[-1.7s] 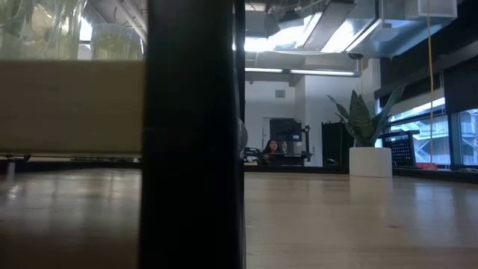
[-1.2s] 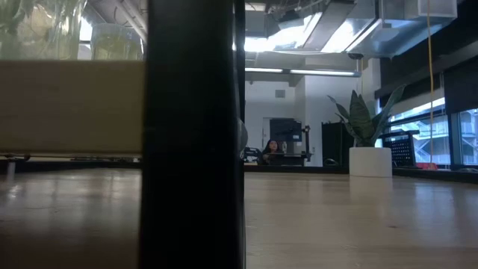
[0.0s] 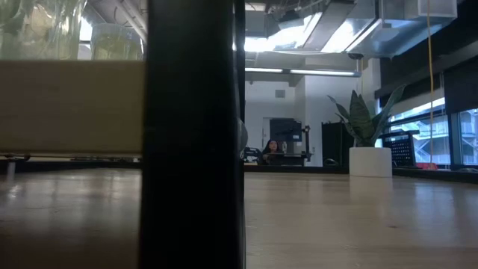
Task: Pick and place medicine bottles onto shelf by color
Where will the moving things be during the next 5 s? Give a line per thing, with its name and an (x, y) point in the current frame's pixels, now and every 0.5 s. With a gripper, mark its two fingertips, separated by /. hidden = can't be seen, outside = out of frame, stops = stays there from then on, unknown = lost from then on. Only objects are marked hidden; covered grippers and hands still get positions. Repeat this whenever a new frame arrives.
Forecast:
robot's left gripper: outside (59, 13)/outside (81, 11)/outside (90, 3)/outside outside outside outside outside stops

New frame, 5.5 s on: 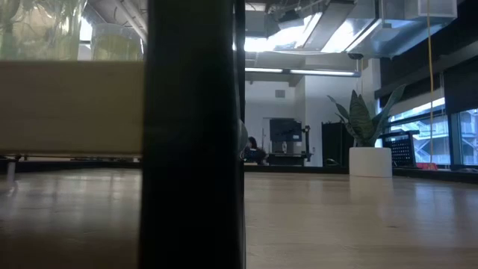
orange medicine bottle with white cap: hidden hidden hidden hidden hidden hidden (314, 39) (264, 93) (224, 139) (223, 152) (223, 153)
robot's left gripper: outside outside outside outside outside outside outside outside (150, 14)/outside (151, 23)/(148, 13) (150, 25)/(146, 16)
robot's right gripper: outside outside outside outside outside outside (311, 38)/(306, 50) (239, 79)/(244, 86) (222, 147)/(228, 147) (219, 154)/(225, 154) (215, 156)/(223, 156)

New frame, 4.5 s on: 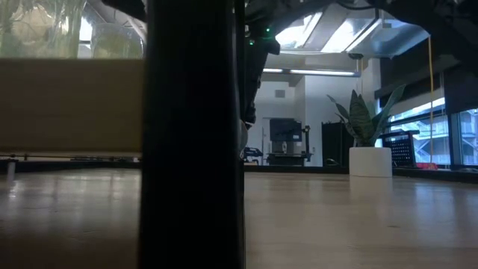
robot's left gripper: (151, 23)/(148, 13) (150, 25)/(146, 16) (149, 25)/(143, 16) (149, 25)/(143, 16) (147, 49)/(143, 46) (159, 79)/(159, 80) (192, 80)/(191, 77) (194, 94)/(193, 91) (212, 106)/(211, 104) (212, 116)/(210, 113) (212, 116)/(211, 112)
robot's right gripper: (219, 154)/(225, 154) (215, 156)/(223, 156) (214, 156)/(225, 156) (224, 133)/(234, 134) (229, 92)/(236, 95) (262, 50)/(269, 51) (271, 10)/(276, 14) (298, 48)/(305, 45) (299, 31)/(295, 43) (299, 21)/(292, 36) (299, 21)/(292, 36)

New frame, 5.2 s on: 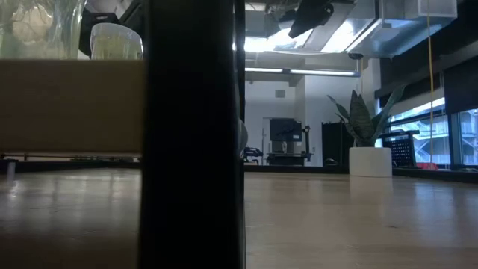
robot's left gripper: (214, 114)/(213, 109) (213, 116)/(213, 112) (222, 142)/(224, 141) (228, 144)/(230, 143) (232, 139)/(235, 140) (236, 151)/(241, 153) (236, 151)/(241, 152) (237, 152)/(240, 152) (231, 143)/(233, 141) (197, 102)/(198, 97) (141, 73)/(140, 64)

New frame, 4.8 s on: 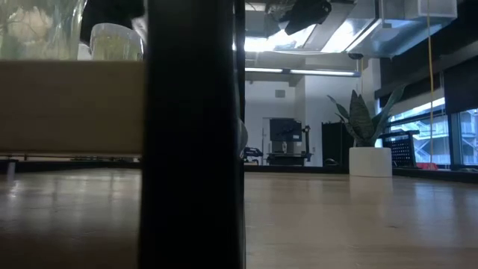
robot's left gripper: (163, 83)/(164, 77) (115, 57)/(108, 43) (78, 40)/(54, 21) (6, 26)/outside (5, 37)/outside (3, 40)/outside (2, 41)/outside outside outside outside (3, 32)/outside
robot's right gripper: (294, 17)/(288, 33) (294, 17)/(288, 34) (294, 17)/(288, 34) (294, 17)/(288, 34) (294, 17)/(288, 34) (294, 17)/(288, 34) (288, 8)/(282, 27) outside stops

